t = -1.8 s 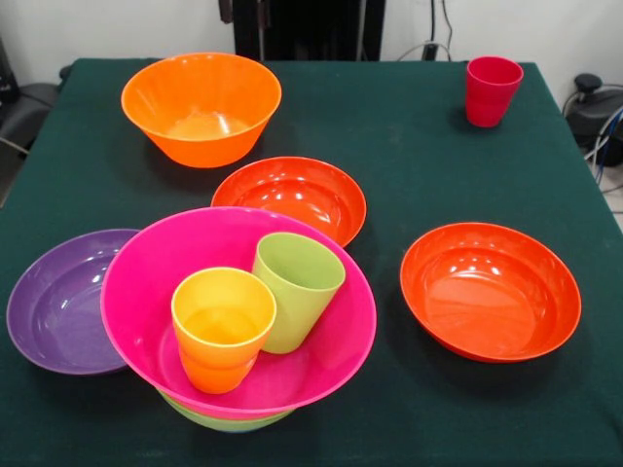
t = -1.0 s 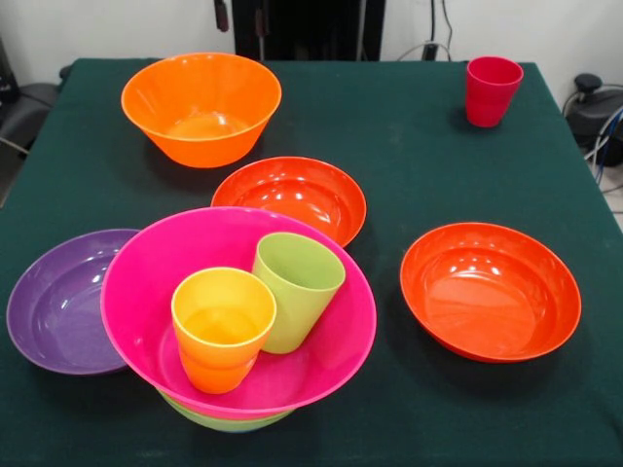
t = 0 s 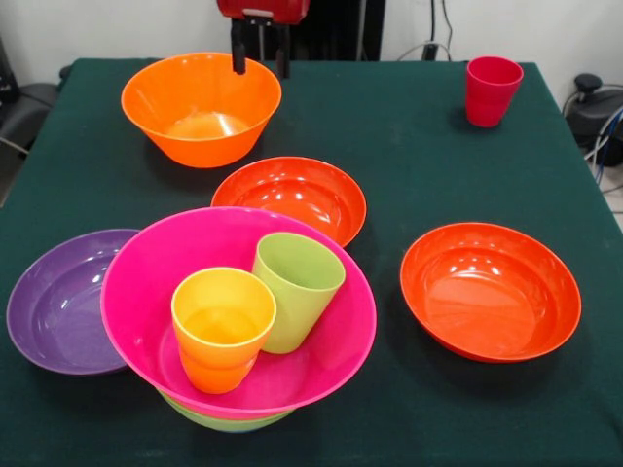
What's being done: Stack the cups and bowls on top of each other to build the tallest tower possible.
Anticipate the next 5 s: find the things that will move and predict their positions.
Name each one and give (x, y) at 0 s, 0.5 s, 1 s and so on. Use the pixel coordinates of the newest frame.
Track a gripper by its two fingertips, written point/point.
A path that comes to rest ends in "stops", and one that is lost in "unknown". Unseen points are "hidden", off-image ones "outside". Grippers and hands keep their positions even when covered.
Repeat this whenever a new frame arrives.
large orange bowl: (201, 108) (201, 108) (201, 108) (201, 108) (201, 108) (201, 108) (201, 108) (201, 109) (201, 109) (201, 109) (183, 105)
gripper: (280, 76)/(249, 72) (273, 85)/(241, 80) (271, 93)/(237, 88) (271, 99)/(238, 94) (275, 105)/(243, 98) (294, 115)/(263, 109) (305, 120)/(275, 114) (303, 124)/(273, 117) (286, 123)/(257, 115) (278, 121)/(249, 113) (254, 116)/(254, 116)

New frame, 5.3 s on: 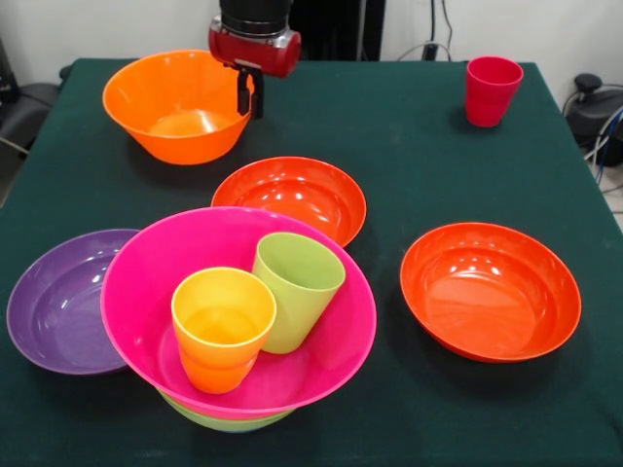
large orange bowl: (180, 105) (173, 104) (165, 112) (176, 81) (171, 61) (154, 42) (126, 15) (101, 0) (140, 19) (240, 91) (286, 146)
gripper: (252, 116)/(252, 116) (245, 115)/(245, 115) (209, 83)/(209, 83) (201, 25)/(201, 25) outside outside outside outside outside outside (398, 8)/(398, 8)

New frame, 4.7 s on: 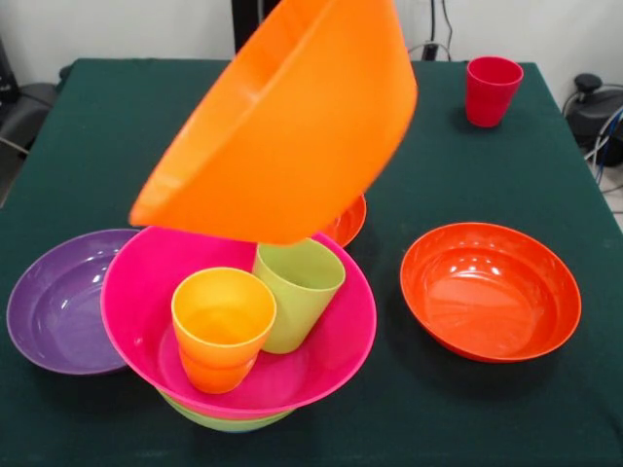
large orange bowl: (284, 125) (287, 161) (238, 185) (213, 182) (157, 174) (68, 152) (43, 186) (73, 224) (86, 195) (100, 167) (153, 187)
gripper: outside (383, 30)/(383, 30) (336, 52)/(336, 52) (311, 52)/(311, 52) (246, 50)/(246, 50) (106, 29)/(106, 29) (88, 76)/(88, 76) (140, 124)/(140, 124) (149, 90)/(149, 90) (166, 49)/(166, 49) (242, 75)/(242, 75)

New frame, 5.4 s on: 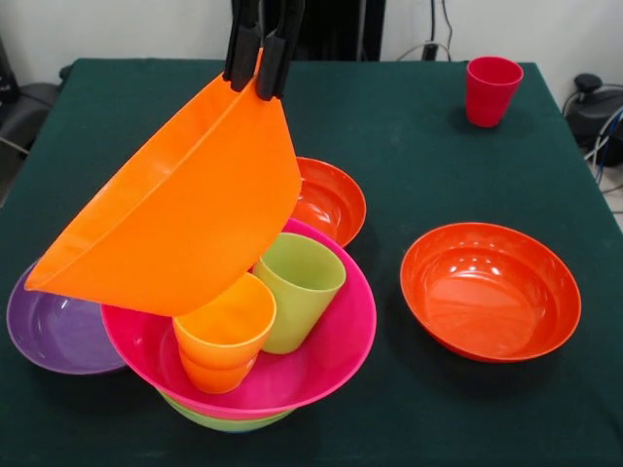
large orange bowl: (180, 202) (167, 224) (156, 231) (145, 239) (147, 239) (153, 232) (173, 227) (178, 221) (164, 236) (161, 229) (176, 226)
orange cup: (222, 328) (222, 328) (221, 328) (212, 329) (212, 330) (214, 331) (225, 337) (229, 337) (215, 341) stops
green cup: (293, 291) (293, 291) (293, 291) (285, 286) (284, 286) (284, 286) (287, 287) (287, 286) (274, 290) stops
gripper: (261, 91)/(261, 91) (249, 119)/(249, 119) (235, 131)/(235, 131) (236, 157)/(236, 157) (261, 169)/(261, 169) (274, 180)/(274, 180) (290, 174)/(290, 174) (311, 181)/(311, 181) (318, 203)/(318, 203) (310, 213)/(310, 213) (327, 219)/(327, 219)

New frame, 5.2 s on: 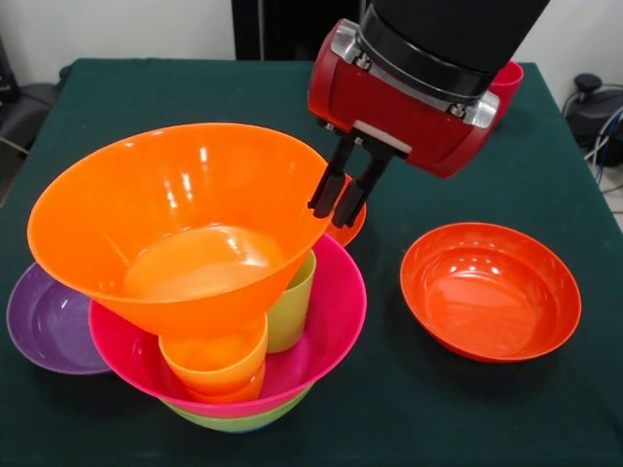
large orange bowl: (180, 226) (197, 223) (207, 223) (207, 224) (195, 223) (196, 222) (211, 222) (170, 223) stops
green cup: (273, 291) (274, 292) (273, 292) (271, 291) (267, 288) (268, 288) (270, 290) (253, 279) stops
gripper: (334, 220)/(334, 220) (350, 228)/(350, 228) (362, 227)/(362, 227) (373, 231)/(355, 221) (397, 241)/(341, 215) (397, 245)/(341, 218) (416, 257)/(359, 231) (449, 253)/(388, 226) (471, 249)/(409, 221) (473, 248)/(411, 220) (506, 225)/(443, 198)

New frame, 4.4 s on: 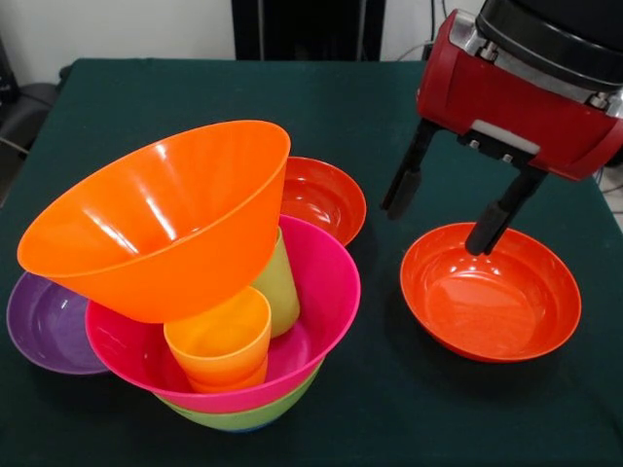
gripper: (471, 249)/(409, 221) (494, 237)/(430, 210) (538, 198)/(474, 171) outside/(553, 127) outside/(539, 101) (508, 127)/(421, 98) (464, 98)/(379, 70) (426, 53)/(336, 26) (341, 75)/(260, 46) (289, 118)/(213, 89) (309, 164)/(234, 137)

